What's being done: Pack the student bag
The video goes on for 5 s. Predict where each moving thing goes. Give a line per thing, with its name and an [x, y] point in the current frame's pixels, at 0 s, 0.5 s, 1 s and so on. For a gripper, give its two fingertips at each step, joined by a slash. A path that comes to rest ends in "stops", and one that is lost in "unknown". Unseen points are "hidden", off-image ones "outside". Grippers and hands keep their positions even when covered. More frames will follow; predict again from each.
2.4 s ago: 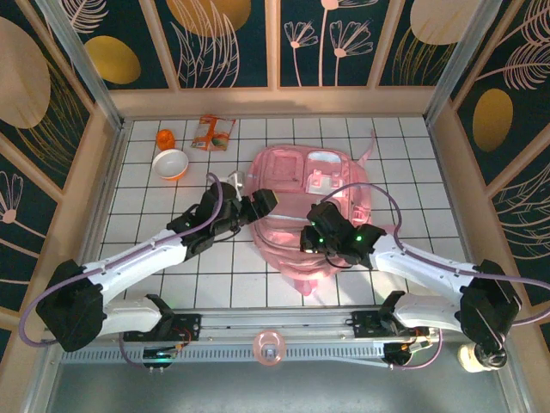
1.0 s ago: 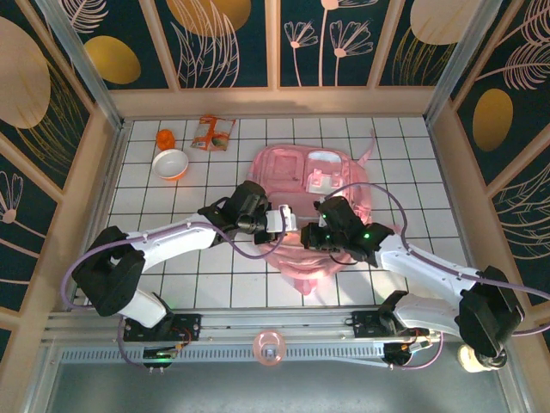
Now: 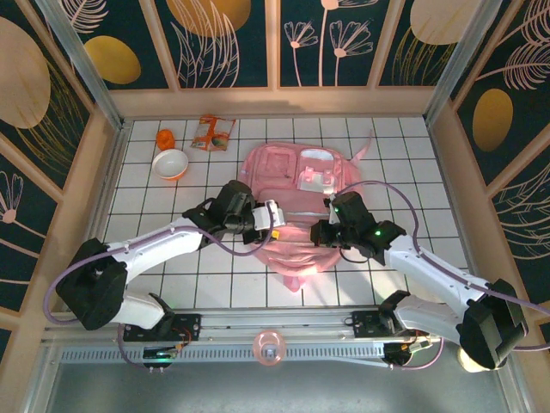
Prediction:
robot's left gripper: [275, 216]/[277, 232] [296, 210]/[298, 228] [297, 224]/[297, 224] [284, 221]/[284, 226] [294, 213]/[297, 231] [306, 223]/[307, 233] [305, 227]/[305, 227] [303, 228]/[303, 229] [300, 227]/[300, 227] [293, 228]/[293, 229] [292, 230]/[292, 230]
robot's right gripper: [312, 234]/[312, 234] [311, 234]/[311, 234] [312, 233]/[312, 233] [316, 231]/[316, 231] [315, 230]/[315, 230] [313, 232]/[313, 232] [309, 232]/[313, 231] [310, 233]/[313, 232] [317, 227]/[317, 227] [315, 225]/[318, 225] [318, 228]/[323, 228]

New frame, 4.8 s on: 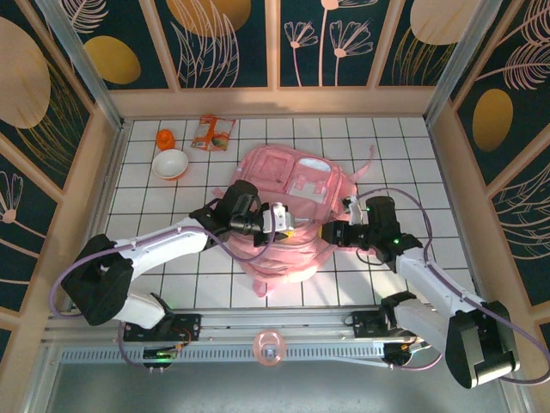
pink backpack: [290, 210] [290, 210] [290, 210] [289, 210] [287, 210] [283, 211] [280, 212] [276, 213] stops
robot's left gripper: [292, 230]/[292, 230] [292, 229]/[292, 230] [292, 229]/[292, 230] [292, 229]/[292, 230] [290, 215]/[293, 230] [234, 152]/[259, 156] [233, 197]/[251, 196] [223, 203]/[239, 200] [210, 193]/[232, 188] [148, 179]/[182, 170] [142, 211]/[174, 202]
robot's right gripper: [319, 231]/[324, 231] [324, 218]/[332, 216] [318, 223]/[329, 211] [312, 227]/[317, 218] [315, 218]/[324, 208] [340, 171]/[362, 176] [335, 211]/[346, 218] [322, 201]/[331, 205] [324, 186]/[339, 194] [365, 161]/[397, 167] [374, 200]/[403, 204]

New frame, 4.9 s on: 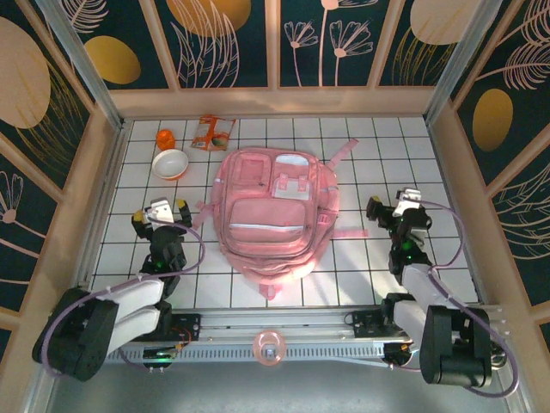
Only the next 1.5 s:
robot's left gripper: [142, 210]/[174, 201] [140, 203]/[171, 196] [140, 189]/[170, 182] [140, 189]/[170, 182]
robot's right gripper: [376, 198]/[407, 203] [363, 197]/[391, 198] [369, 185]/[397, 187] [369, 185]/[397, 187]

